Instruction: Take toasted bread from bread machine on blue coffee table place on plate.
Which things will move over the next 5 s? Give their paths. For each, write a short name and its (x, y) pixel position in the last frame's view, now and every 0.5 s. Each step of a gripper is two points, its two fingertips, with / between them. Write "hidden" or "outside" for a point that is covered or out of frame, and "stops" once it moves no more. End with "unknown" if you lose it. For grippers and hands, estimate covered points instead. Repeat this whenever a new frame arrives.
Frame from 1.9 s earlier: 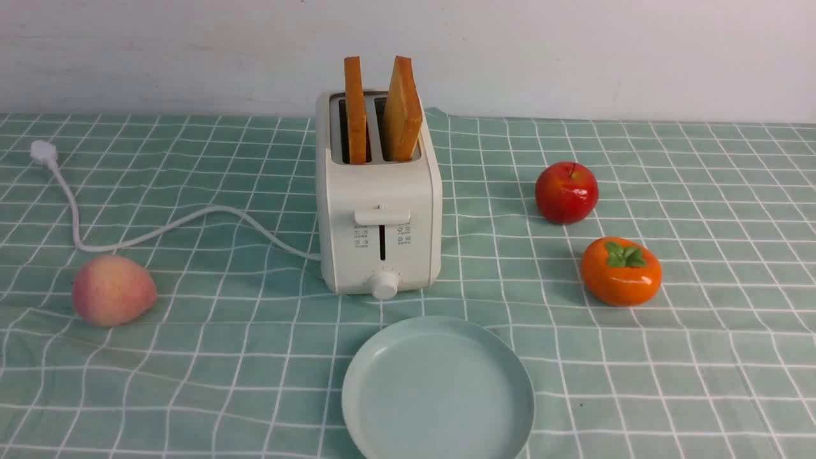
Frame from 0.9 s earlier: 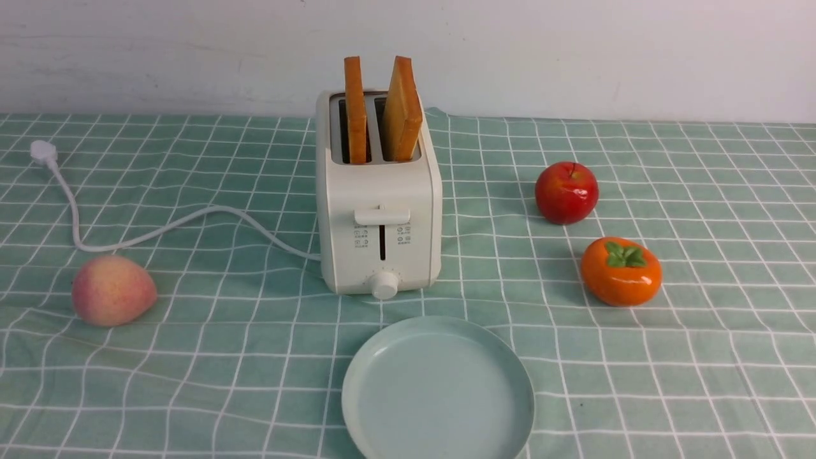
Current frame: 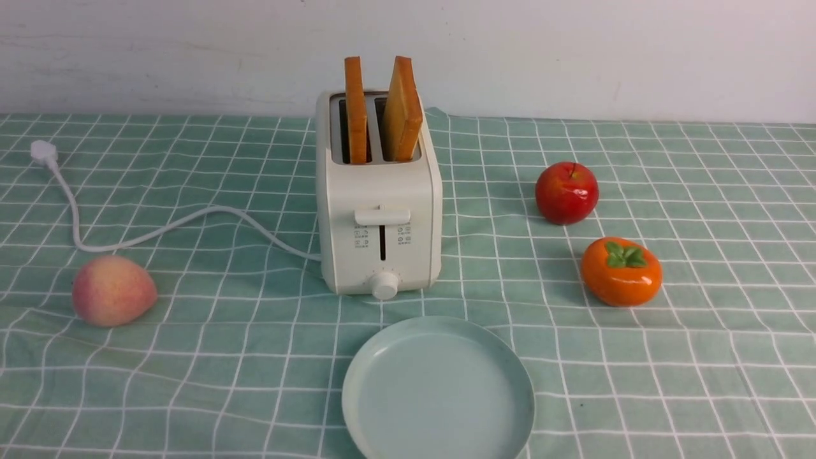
toasted bread slice: (403, 116) (403, 116) (403, 116) (403, 116) (403, 116) (437, 72) (514, 172) (448, 347) (432, 380) (446, 395) (446, 395)
robot's left gripper: outside outside outside (92, 269)/(127, 258) (154, 327)/(188, 319) (146, 349)/(181, 341) (153, 378)/(188, 369) (183, 385)/(216, 375) (193, 343)/(226, 333) (231, 110)/(281, 96) (325, 91)/(383, 89)
robot's right gripper: outside outside outside (611, 122)/(634, 124) (393, 97)/(438, 102) (410, 104)/(420, 104) (611, 82)/(626, 84) (447, 344)/(457, 346) (433, 379)/(466, 378) (589, 318)/(642, 305) (726, 327)/(787, 312)

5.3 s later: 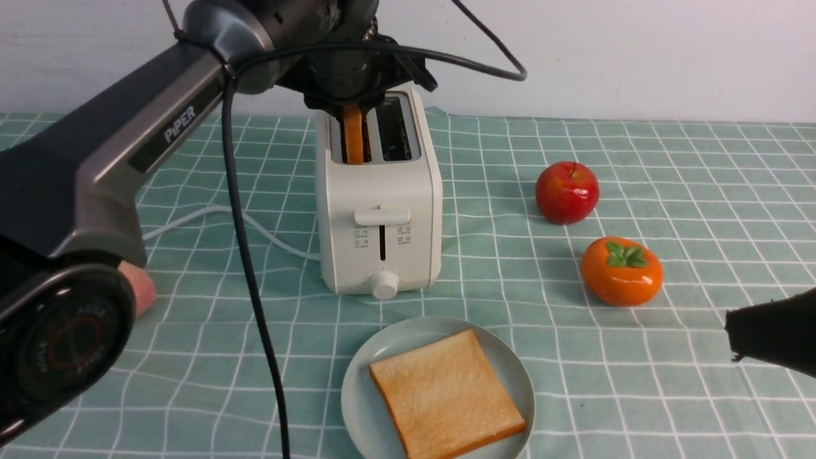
toasted bread slice: (446, 395) (446, 395) (459, 397) (469, 399) stops
toasted bread slice: (353, 116) (297, 21) (369, 206) (428, 362) (421, 372) stops
pale blue plate: (439, 394) (439, 394) (450, 395) (460, 395) stops
robot's left gripper: (338, 106)/(366, 105) outside (430, 246)/(433, 244) (374, 361)/(399, 352) (292, 231)/(350, 233) outside outside outside outside outside outside
robot's right gripper: (731, 333)/(792, 317) (727, 314)/(788, 300) (728, 312)/(789, 298) (728, 314)/(789, 300) outside outside outside stops

